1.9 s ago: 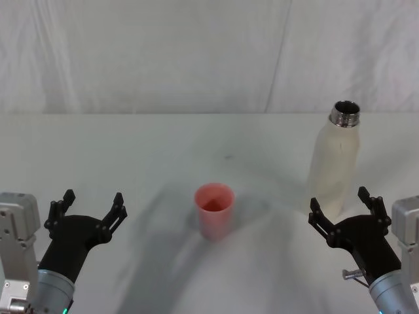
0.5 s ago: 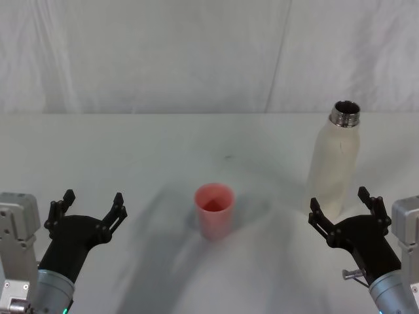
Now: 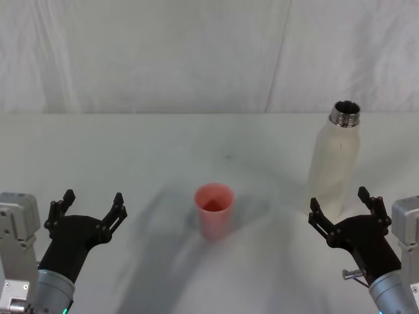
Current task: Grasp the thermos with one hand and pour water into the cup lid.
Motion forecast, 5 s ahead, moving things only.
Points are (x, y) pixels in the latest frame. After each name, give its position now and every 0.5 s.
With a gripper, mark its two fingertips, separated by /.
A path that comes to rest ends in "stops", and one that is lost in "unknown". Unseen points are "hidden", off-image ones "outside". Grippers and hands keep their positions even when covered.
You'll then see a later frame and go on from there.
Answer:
white thermos with steel neck: (334, 164) (334, 164) (334, 164) (334, 164) (335, 163) (334, 163) (331, 162) (330, 161) (331, 160) (331, 160) (334, 148)
robot's right gripper: (314, 200)/(359, 191) (317, 189)/(361, 184) (321, 181)/(364, 177) (318, 175)/(360, 171) (318, 169)/(359, 165) (314, 165)/(355, 160) (308, 161)/(348, 155) (306, 158)/(346, 152) (306, 155)/(346, 148) (307, 155)/(345, 148) (308, 150)/(348, 140)

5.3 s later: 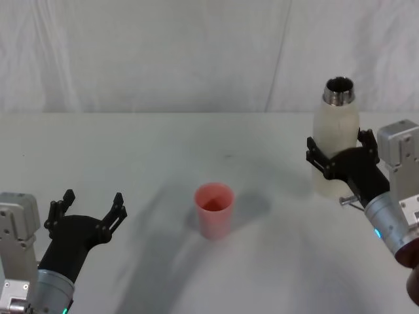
white thermos with steel neck: (336, 139) (316, 125) (304, 140) (292, 156) (280, 171) (283, 171) (282, 166) (283, 160) (285, 154) stops
robot's right gripper: (310, 137)/(350, 124) (289, 134)/(326, 107) (265, 151)/(291, 115) (255, 174)/(272, 138) (264, 185)/(277, 150) (268, 185)/(279, 150) (266, 180)/(275, 145) (268, 175)/(275, 140) (270, 170)/(277, 135) stops

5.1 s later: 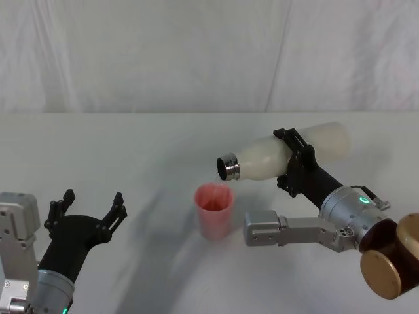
white thermos with steel neck: (284, 152) (286, 150) (283, 154) (279, 157) (282, 151) (289, 141) (306, 141) (325, 144) (336, 151) (341, 159) (341, 159)
robot's right gripper: (270, 168)/(275, 134) (271, 167)/(277, 132) (273, 166)/(281, 131) (262, 172)/(274, 136) (260, 165)/(281, 129) (267, 153)/(296, 119) (279, 148)/(316, 119) (301, 147)/(342, 128) (312, 152)/(353, 139) (315, 156)/(356, 146) (316, 155)/(356, 147)

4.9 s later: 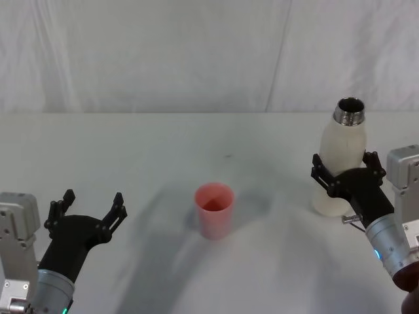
robot's right gripper: (316, 155)/(356, 147) (316, 156)/(356, 148) (318, 156)/(358, 148) (318, 156)/(358, 148) (317, 156)/(359, 147) (317, 156)/(358, 148) (318, 158)/(360, 149) (322, 163)/(364, 155) (324, 166)/(366, 158) (323, 167)/(365, 159) (326, 171)/(369, 164)

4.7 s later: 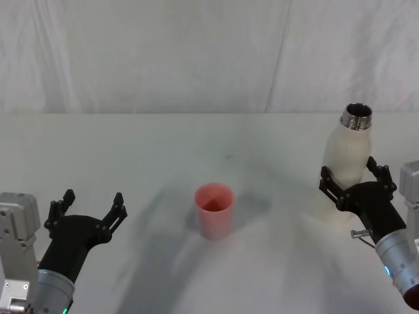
robot's right gripper: (324, 168)/(366, 160) (327, 172)/(370, 165) (332, 182)/(376, 174) (326, 199)/(370, 190) (312, 210)/(355, 199) (299, 213)/(340, 201) stops

